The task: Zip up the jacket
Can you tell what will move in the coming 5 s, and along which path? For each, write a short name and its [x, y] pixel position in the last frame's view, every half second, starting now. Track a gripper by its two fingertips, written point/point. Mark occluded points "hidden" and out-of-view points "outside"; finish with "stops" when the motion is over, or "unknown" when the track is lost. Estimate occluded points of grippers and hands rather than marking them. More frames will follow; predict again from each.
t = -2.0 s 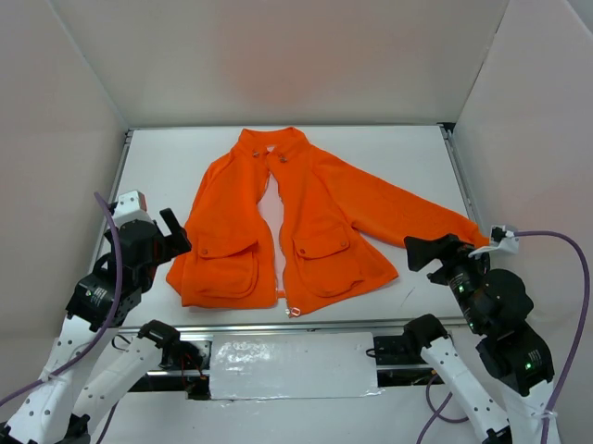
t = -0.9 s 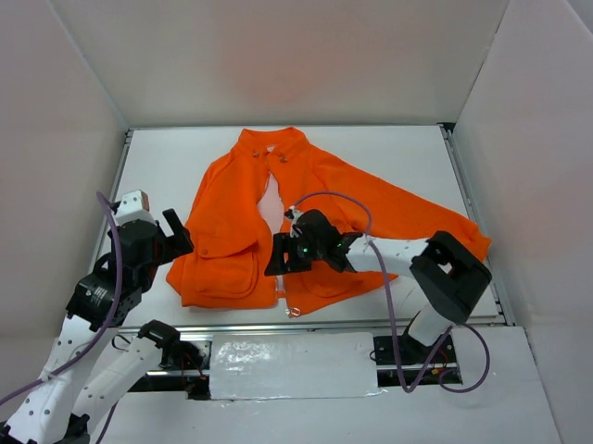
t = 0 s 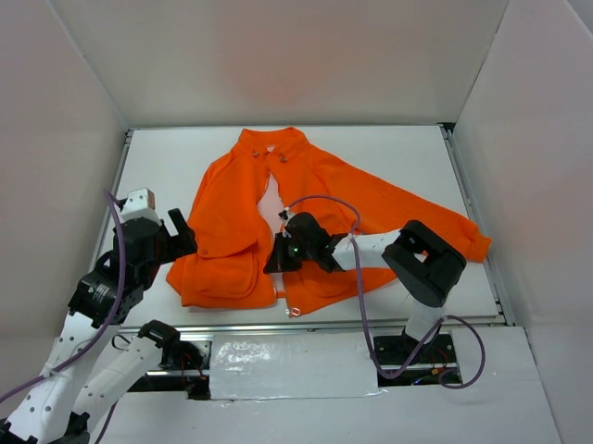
robot's left gripper: [158, 240]/[192, 231] [229, 278]/[247, 274] [252, 293]/[265, 292] [250, 289]/[265, 289] [249, 293]/[263, 292] [250, 296]/[261, 295] [252, 298]/[261, 297] [257, 298]/[263, 297] [260, 298]/[260, 298] [256, 297]/[256, 297] [251, 300]/[251, 300]
robot's right gripper: [265, 271]/[265, 271] [266, 263]/[266, 263] [259, 258]/[259, 258] [258, 264]/[258, 264] [256, 268]/[256, 268] [256, 271]/[256, 271] [256, 272]/[256, 272] [256, 272]/[256, 272] [256, 273]/[256, 273] [264, 287]/[275, 290] [293, 293]/[293, 293]

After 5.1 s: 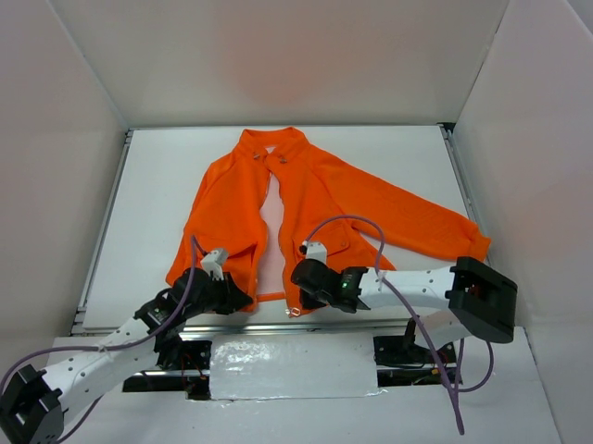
robot's left gripper: [251, 299]/[251, 299] [251, 300]/[251, 300] [252, 300]/[252, 300] [253, 299]/[253, 299] [253, 300]/[253, 300] [253, 300]/[253, 300] [253, 300]/[253, 300] [252, 301]/[252, 301] [252, 301]/[252, 301] [252, 300]/[252, 300] [264, 279]/[264, 279]
robot's right gripper: [301, 300]/[302, 300] [302, 307]/[310, 305] [295, 309]/[303, 307] [296, 310]/[296, 310] [291, 314]/[291, 314] [284, 326]/[285, 325] [281, 314]/[292, 310] [289, 311]/[301, 304] [288, 305]/[291, 304] [291, 306]/[291, 306] [284, 286]/[284, 286]

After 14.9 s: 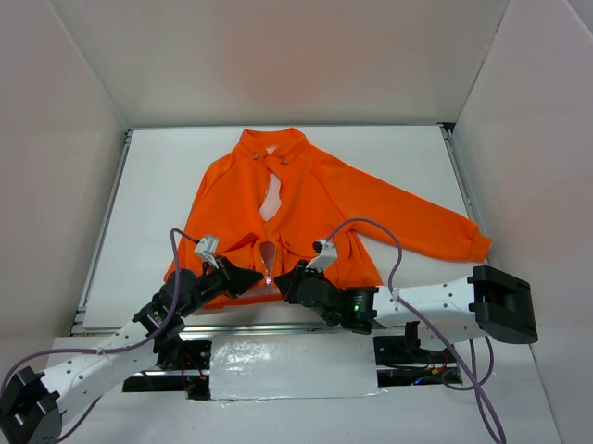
robot's left gripper: [261, 273]/[261, 273] [262, 273]/[262, 273] [263, 275]/[263, 275] [266, 280]/[266, 280] [267, 281]/[267, 281] [270, 286]/[270, 286] stops
robot's right gripper: [277, 278]/[277, 278] [277, 278]/[277, 278] [278, 276]/[278, 276] [280, 275]/[280, 275] [281, 272]/[281, 272] [281, 283]/[281, 283] [284, 282]/[284, 282] [281, 286]/[281, 286] [280, 288]/[282, 287] [270, 288]/[284, 285] [273, 296]/[288, 292]

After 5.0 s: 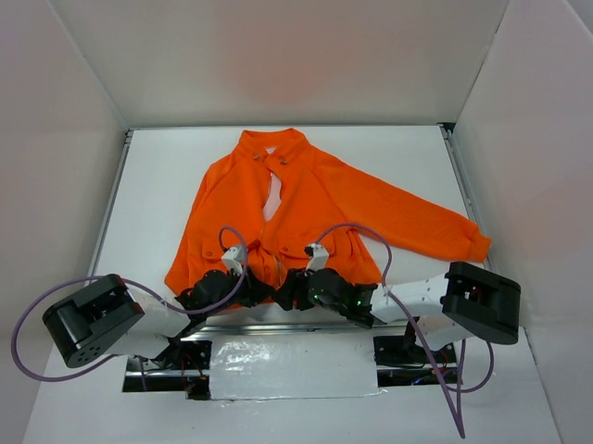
robot's right gripper: [272, 296]/[288, 293] [270, 305]/[283, 302] [277, 310]/[293, 309] [275, 312]/[290, 311] [272, 308]/[287, 310] [271, 305]/[284, 307] [275, 305]/[282, 307] [279, 306]/[279, 306] stops

